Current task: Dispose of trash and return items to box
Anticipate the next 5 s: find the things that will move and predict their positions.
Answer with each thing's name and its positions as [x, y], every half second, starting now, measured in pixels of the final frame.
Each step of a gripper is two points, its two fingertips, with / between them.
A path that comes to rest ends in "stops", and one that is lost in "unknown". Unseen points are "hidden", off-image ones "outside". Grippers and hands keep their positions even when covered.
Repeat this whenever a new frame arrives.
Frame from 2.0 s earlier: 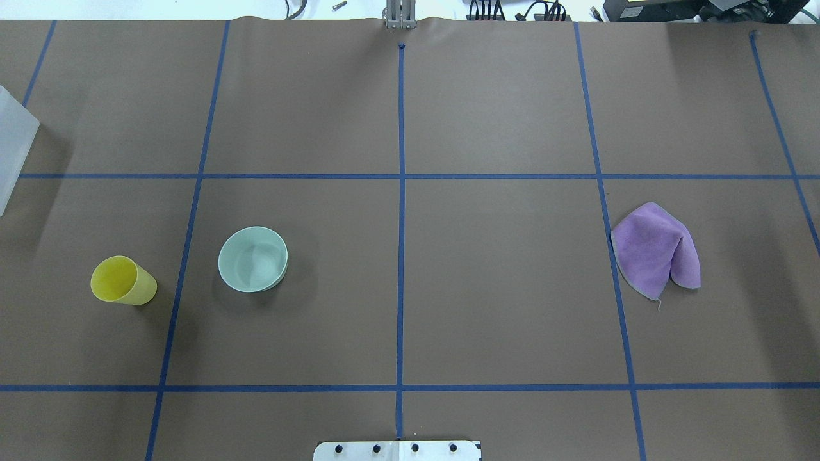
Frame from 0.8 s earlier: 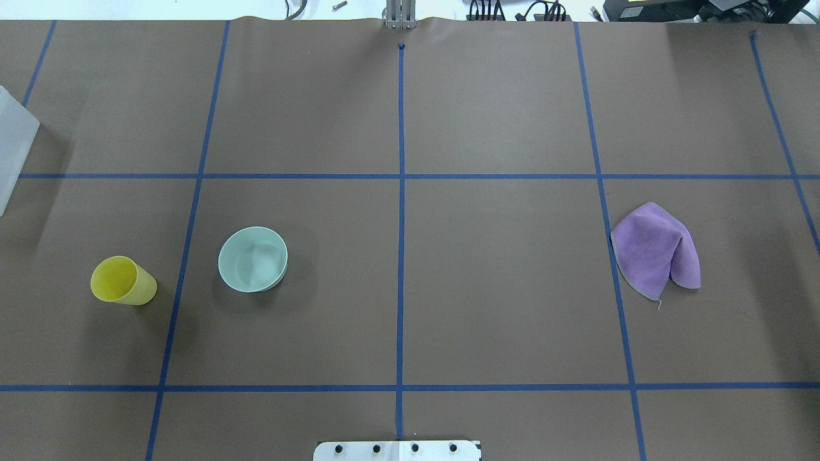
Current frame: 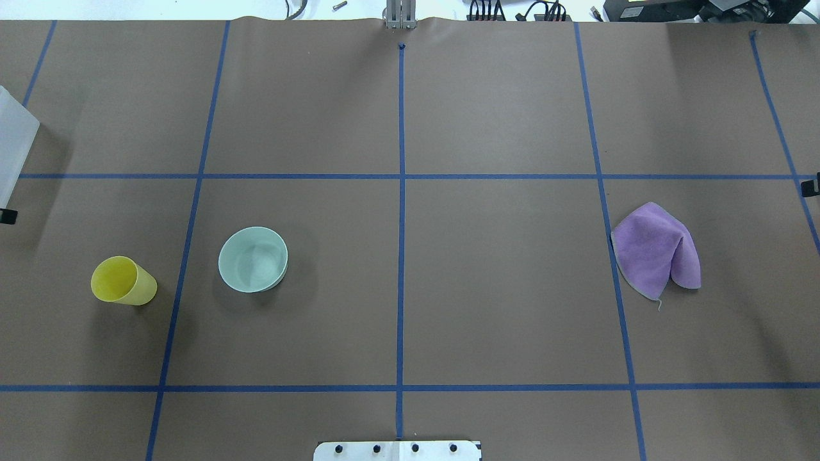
yellow cup: [123, 280] [123, 280] [123, 280] [127, 282] [72, 246] hidden hidden hidden hidden hidden hidden
robot's left gripper: outside/[34, 230] [63, 263]/[101, 267] [101, 283]/[136, 287] [127, 291]/[131, 292] [65, 249]/[67, 250] outside outside outside outside outside [45, 189]/[96, 195]
robot's right gripper: [810, 188]/outside [773, 200]/outside [759, 209]/[818, 207] [741, 221]/[799, 218] [727, 230]/[783, 225] [695, 224]/[749, 220] [676, 218]/[728, 215] [673, 221]/[725, 218] [670, 225]/[721, 221] [664, 231]/[715, 228] [662, 235]/[713, 233]

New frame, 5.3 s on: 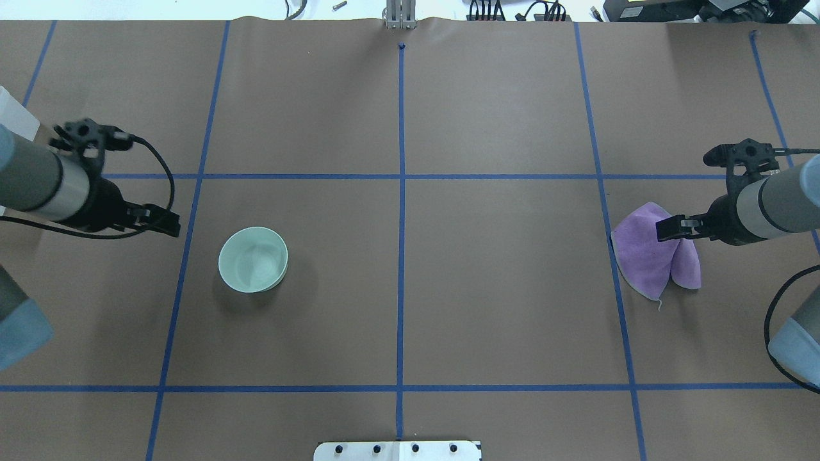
mint green bowl: [252, 259] [249, 245] [246, 232] [150, 176] hidden hidden hidden hidden hidden hidden hidden
purple cloth: [655, 250] [655, 250] [655, 250] [655, 250] [655, 250] [655, 250] [655, 250] [654, 250] [652, 249] [649, 243] [678, 218]
robot's left gripper: [140, 236]/[186, 240] [228, 262]/[268, 264] [251, 263]/[262, 264] [150, 189]/[151, 189] outside outside outside outside outside outside outside
robot's right gripper: [662, 236]/[712, 234] [664, 237]/[711, 235] [667, 236]/[704, 235] [662, 235]/[699, 234] [654, 239]/[692, 238] [654, 240]/[691, 238] [654, 240]/[690, 239] [656, 240]/[686, 239] [667, 242]/[669, 242] [666, 236]/[668, 236] [698, 204]/[700, 204]

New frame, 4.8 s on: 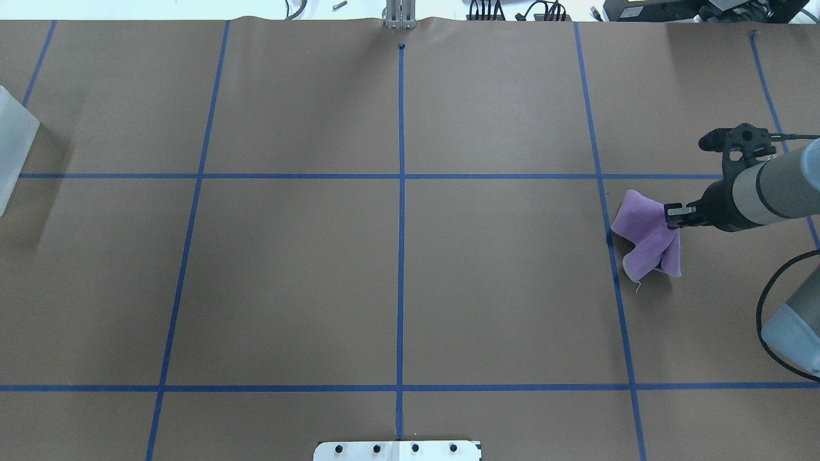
purple cloth: [648, 236] [708, 201] [778, 174] [815, 160] hidden hidden hidden hidden hidden hidden hidden
robot's right gripper: [674, 223]/[676, 222] [733, 185]/[735, 185] outside outside outside outside outside outside outside outside outside

